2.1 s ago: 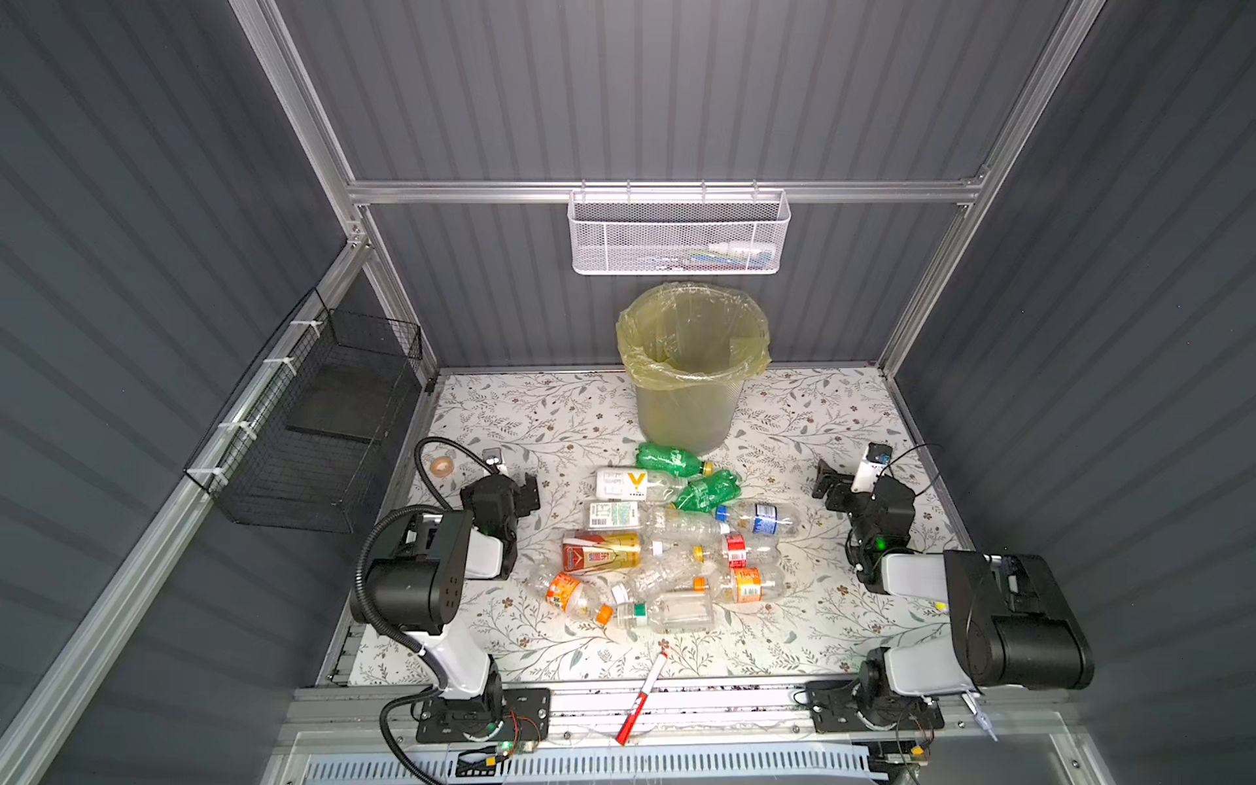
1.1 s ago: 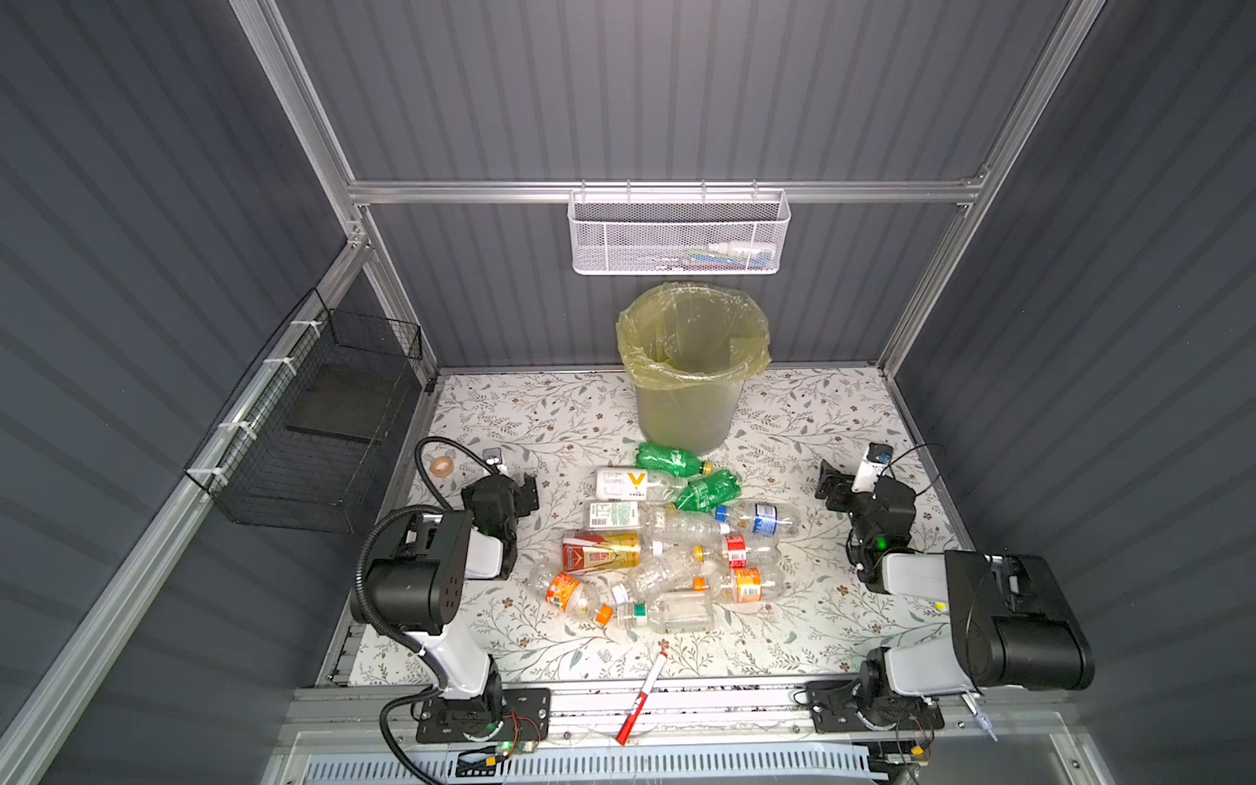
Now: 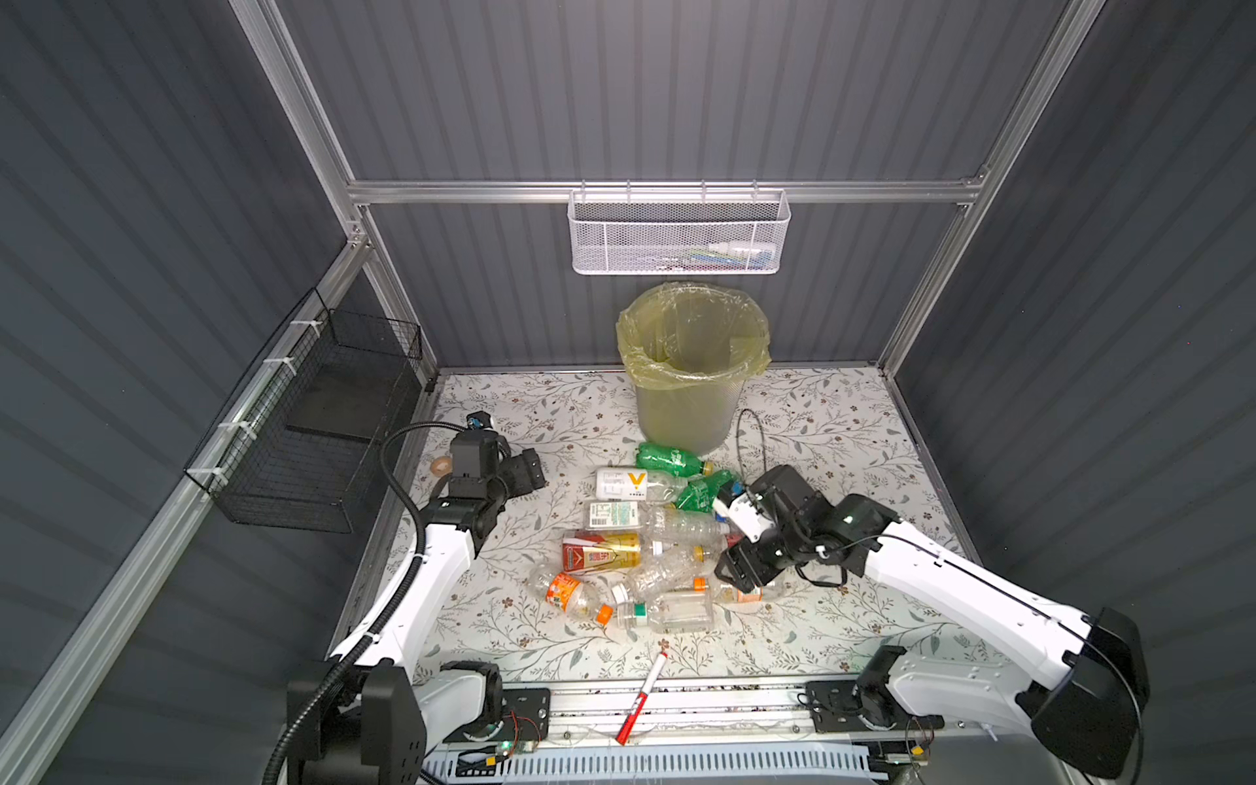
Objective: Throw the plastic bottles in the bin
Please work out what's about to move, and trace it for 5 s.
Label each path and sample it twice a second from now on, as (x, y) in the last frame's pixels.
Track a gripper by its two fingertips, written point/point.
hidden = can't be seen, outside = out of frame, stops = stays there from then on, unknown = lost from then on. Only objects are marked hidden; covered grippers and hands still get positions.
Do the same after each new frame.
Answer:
clear square bottle with green cap: (669, 612) (669, 612) (669, 612) (677, 597) (715, 543) (792, 520) (801, 438) (730, 318) hidden hidden hidden
robot's left gripper: (495, 470)/(538, 458) (502, 476)/(544, 465) (503, 478)/(544, 467) (503, 478)/(544, 467) (503, 478)/(544, 467) (510, 481)/(549, 468) (502, 496)/(543, 474) (509, 569)/(545, 535) (529, 591)/(562, 554) (550, 612)/(585, 576) (557, 609)/(584, 580)
robot's right gripper: (716, 574)/(743, 553) (675, 621)/(689, 583) (664, 629)/(675, 588) (667, 629)/(675, 596) (676, 577)/(689, 552) (810, 513)/(834, 520) (800, 375)/(824, 384) (811, 393)/(849, 416) (823, 454)/(859, 481) (819, 461)/(856, 488) (816, 469)/(851, 496)

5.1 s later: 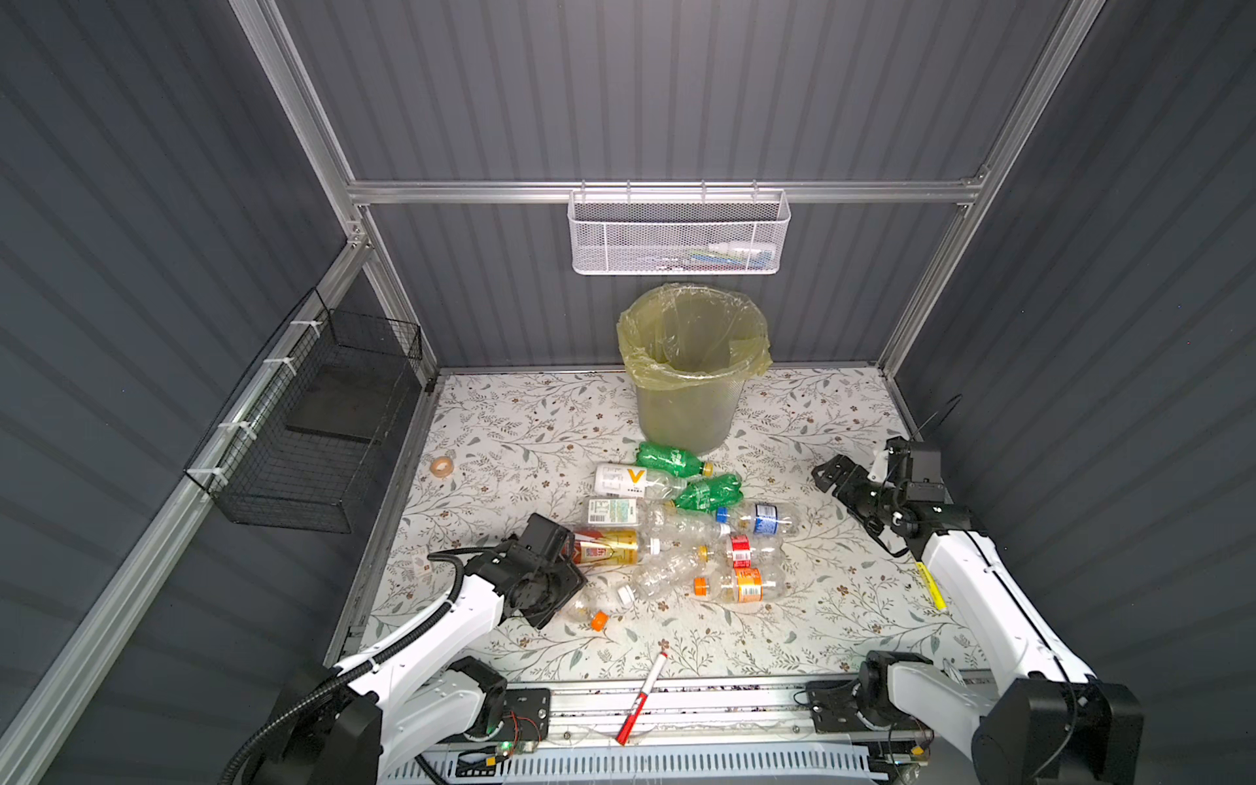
orange-label bottle with orange cap: (567, 597) (561, 589) (598, 453) (653, 296) hidden hidden hidden hidden hidden hidden hidden
orange-label bottle with orange cap: (740, 585) (740, 585) (740, 585) (740, 585) (740, 585) (740, 585) (740, 587) (741, 593) (747, 582) (777, 542) (818, 487)
robot's left gripper: (556, 607)/(582, 581) (547, 600)/(568, 580) (558, 491)/(581, 474) (606, 288)/(653, 267) (510, 399)/(558, 379) (511, 461)/(555, 441) (513, 467)/(556, 447) (513, 469)/(556, 449) (514, 469)/(556, 449) (517, 469)/(559, 449) (525, 478)/(565, 458)
robot's right gripper: (816, 469)/(850, 497) (815, 471)/(849, 497) (810, 489)/(843, 516) (809, 477)/(841, 504) (765, 515)/(804, 519) (716, 575)/(749, 549) (724, 599)/(750, 564) (723, 606)/(743, 571) (724, 600)/(737, 575) (752, 523)/(776, 513) (814, 516)/(835, 529)

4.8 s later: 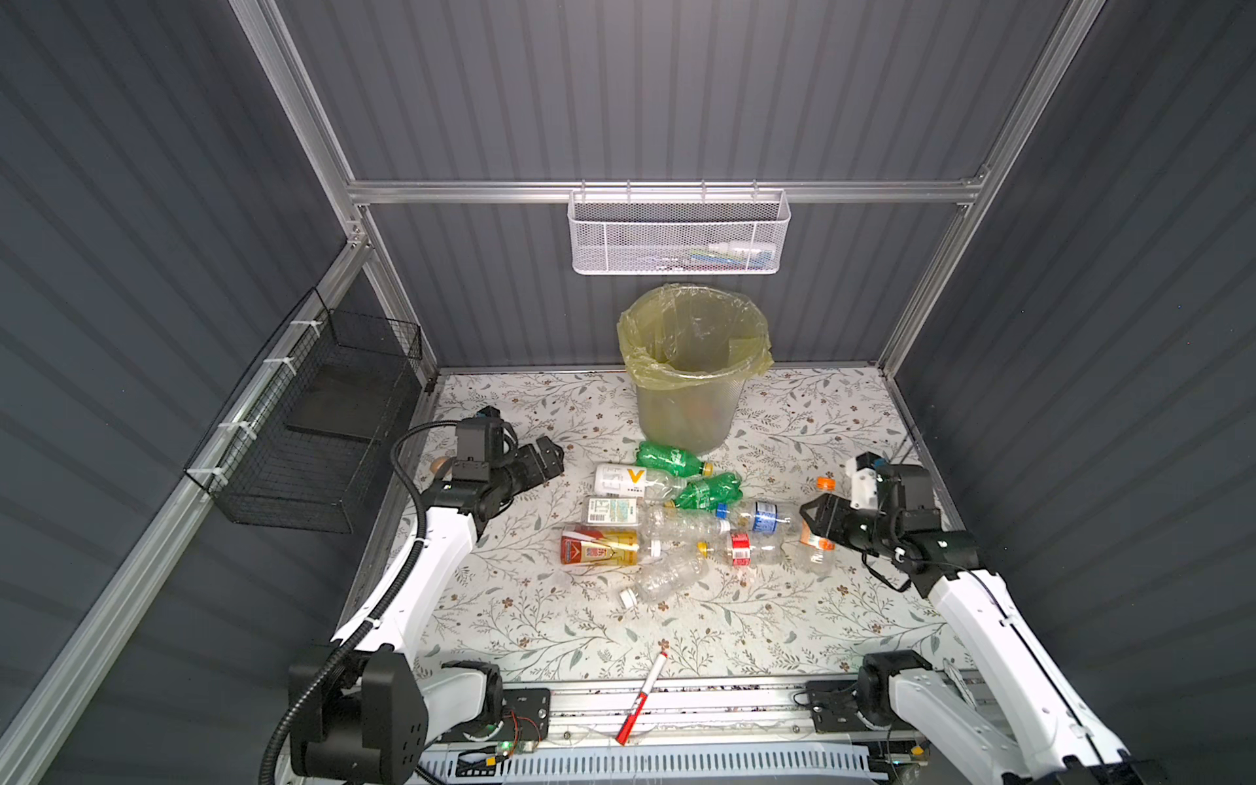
orange-label bottle with orange cap: (816, 526) (813, 441) (702, 357) (691, 377) (691, 377) (691, 377) (691, 377) (691, 377) (691, 377) (693, 376) (703, 373)
red and gold label bottle: (608, 549) (608, 549) (608, 549) (608, 550) (604, 550) (600, 551) (585, 553) (564, 559) (560, 506) (595, 275) hidden
robot's left gripper: (520, 472)/(561, 452) (528, 488)/(567, 465) (541, 539)/(581, 515) (569, 570)/(603, 536) (586, 572)/(613, 530) (590, 569)/(613, 531) (561, 563)/(579, 533) (537, 582)/(568, 546) (544, 567)/(565, 545) (591, 249)/(633, 216) (533, 357)/(575, 332)
robot's right gripper: (802, 509)/(826, 517) (803, 407)/(822, 419) (784, 318)/(810, 344) (806, 416)/(836, 441) (806, 436)/(835, 462) (808, 438)/(835, 464) (809, 440)/(834, 466) (806, 449)/(831, 476) (806, 454)/(830, 480) (806, 452)/(830, 479) (794, 462)/(821, 486)

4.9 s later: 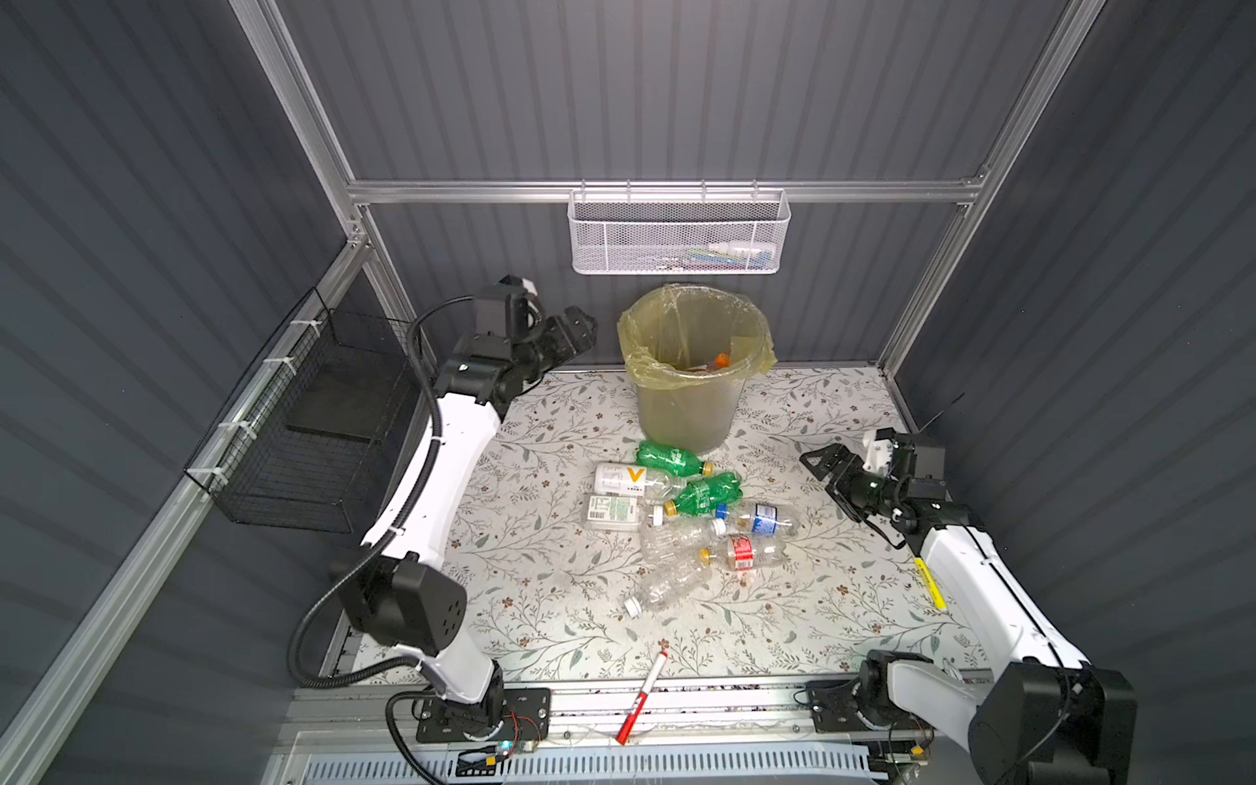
clear bottle with white cap: (669, 585) (669, 585) (669, 585) (669, 585) (669, 586) (669, 577) (754, 493) (854, 536) (815, 396) (726, 387) (679, 383)
robot's left gripper: (557, 347)/(598, 323) (516, 443)/(558, 420) (516, 469)/(558, 448) (508, 489)/(551, 469) (508, 490)/(551, 470) (508, 491)/(550, 470) (514, 487)/(556, 467) (528, 481)/(565, 459) (535, 493)/(571, 470) (566, 485)/(611, 482) (647, 503)/(685, 530)
robot's right gripper: (802, 457)/(827, 483) (761, 508)/(799, 517) (692, 584)/(716, 546) (673, 603)/(678, 554) (673, 614)/(673, 566) (666, 596)/(667, 563) (708, 498)/(732, 477) (827, 525)/(852, 540) (783, 299)/(818, 311) (815, 362)/(851, 386) (820, 456)/(859, 478)

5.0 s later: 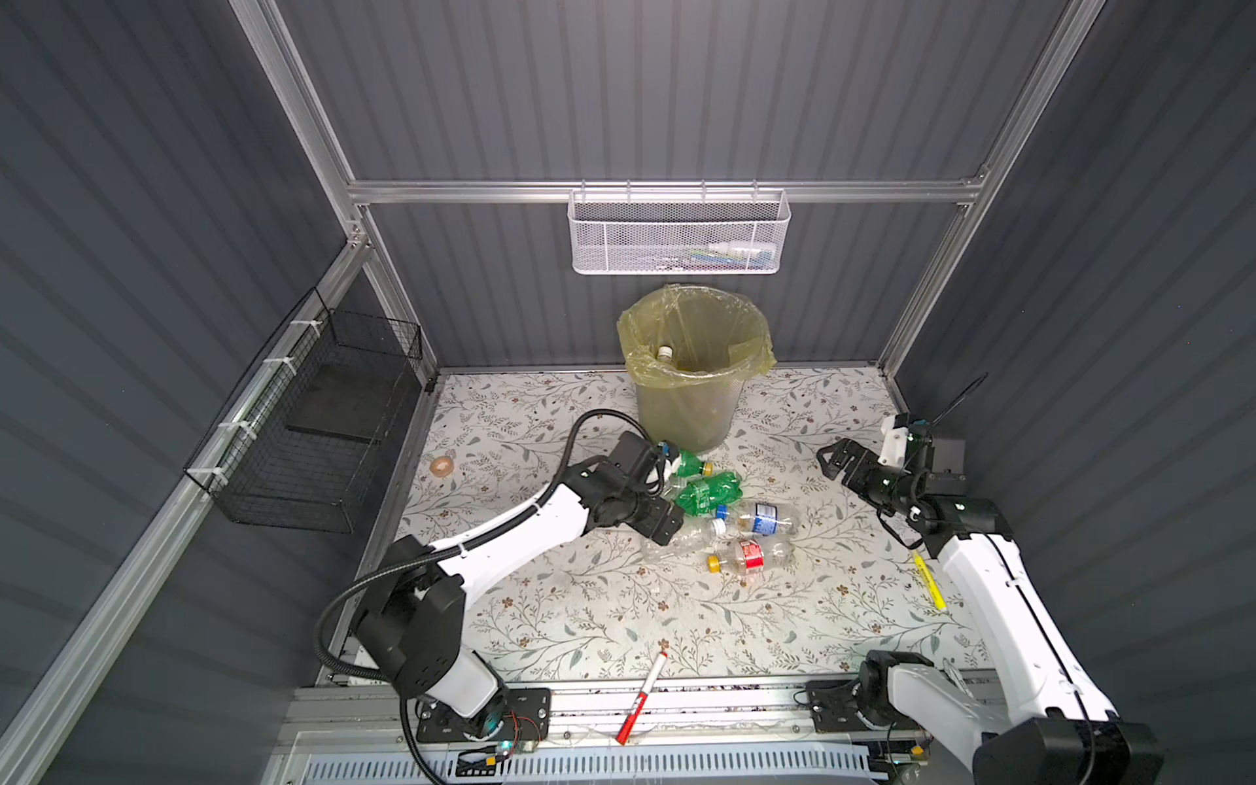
clear bottle with white cap: (681, 538) (681, 536) (678, 531) (618, 501) (553, 518) (607, 348) (679, 340) (691, 355) stops
robot's left gripper: (643, 501)/(681, 526) (666, 529)/(693, 562) (670, 532)/(689, 554) (627, 495)/(653, 505) (533, 542)/(559, 525) (567, 291)/(603, 266) (572, 351)/(609, 332) (506, 456)/(547, 434) (508, 465)/(549, 446) stops
robot's right gripper: (819, 452)/(858, 475) (824, 458)/(864, 480) (823, 462)/(862, 484) (820, 467)/(858, 489) (813, 472)/(848, 494) (808, 472)/(841, 496) (800, 476)/(832, 498) (748, 502)/(786, 498) (742, 554)/(774, 527) (747, 572)/(767, 532) (741, 579)/(757, 541)

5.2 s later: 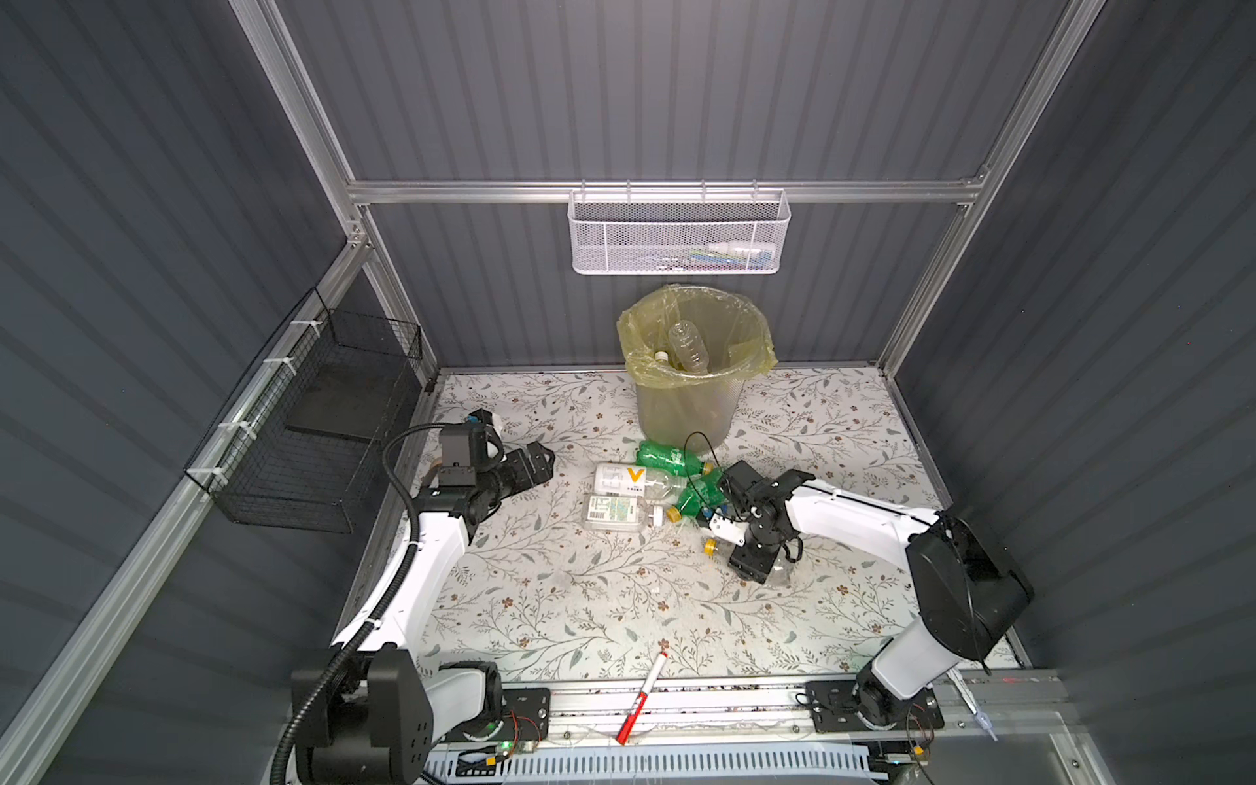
red-label bottle with yellow cap: (748, 559) (748, 544) (822, 528) (791, 440) (714, 381) (681, 356) stops
bottle with pale green label: (624, 514) (624, 514) (624, 514) (624, 514) (624, 514) (624, 514) (624, 514) (624, 513) (619, 514) (605, 522) (583, 528)
robot's left gripper: (512, 473)/(553, 455) (517, 473)/(556, 456) (526, 475)/(563, 457) (534, 483)/(567, 462) (555, 497)/(591, 478) (595, 530)/(626, 497) (606, 533)/(632, 493) (611, 536)/(635, 496) (608, 522)/(633, 487) (589, 533)/(617, 509) (566, 540)/(602, 519)
robot's right gripper: (742, 574)/(755, 546) (739, 559)/(755, 537) (805, 526)/(829, 533) (778, 303)/(807, 312) (812, 371)/(847, 393) (802, 473)/(842, 491) (798, 467)/(836, 484) (791, 457)/(823, 476) (787, 461)/(817, 481) stops

